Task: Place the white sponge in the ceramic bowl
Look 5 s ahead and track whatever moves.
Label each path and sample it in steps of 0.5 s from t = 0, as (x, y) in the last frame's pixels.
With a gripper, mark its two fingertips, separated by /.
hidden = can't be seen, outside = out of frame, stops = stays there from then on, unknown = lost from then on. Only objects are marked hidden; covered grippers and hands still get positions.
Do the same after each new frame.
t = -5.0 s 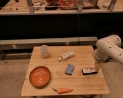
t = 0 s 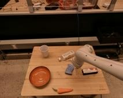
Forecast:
blue sponge: (70, 69) (69, 70) (68, 70) (67, 70) (66, 70) (65, 71) (65, 71) (64, 71) (63, 72) (62, 72) (61, 72)
robot's right gripper: (76, 74)/(68, 63) (76, 74)/(68, 63) (75, 75)/(67, 64) (74, 76)/(67, 65) (74, 77)/(67, 66) (73, 76)/(68, 68) (72, 73)/(70, 71) (71, 73)/(71, 72) (70, 72)/(70, 71) (67, 72)/(67, 71) (63, 72)/(62, 71)

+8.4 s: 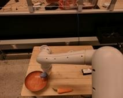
blue sponge: (44, 75) (43, 76) (43, 77) (42, 78) (41, 78) (41, 76) (41, 75) (40, 74) (40, 70) (40, 68) (36, 71)
orange ceramic bowl: (36, 81) (36, 82) (35, 83) (34, 84) (34, 86) (33, 88) stops
robot's right gripper: (47, 75)/(46, 74) (47, 76)/(44, 75) (48, 77)/(42, 75) (47, 78)/(42, 76) (47, 79)/(40, 76) (44, 76)/(44, 75) (44, 75)/(44, 74) (44, 73)/(43, 73) (44, 70)/(43, 70) (45, 66)/(44, 66) (40, 69)/(39, 69)

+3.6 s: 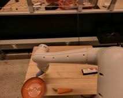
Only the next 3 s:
blue sponge: (40, 73) (41, 70) (40, 67) (36, 72) (34, 75) (32, 78) (31, 80)
robot's right gripper: (43, 73)/(43, 72) (44, 69)/(44, 68) (44, 66)/(43, 66) (39, 71)/(38, 70) (35, 75)/(33, 75) (35, 79)/(27, 79) (33, 80)/(32, 80)

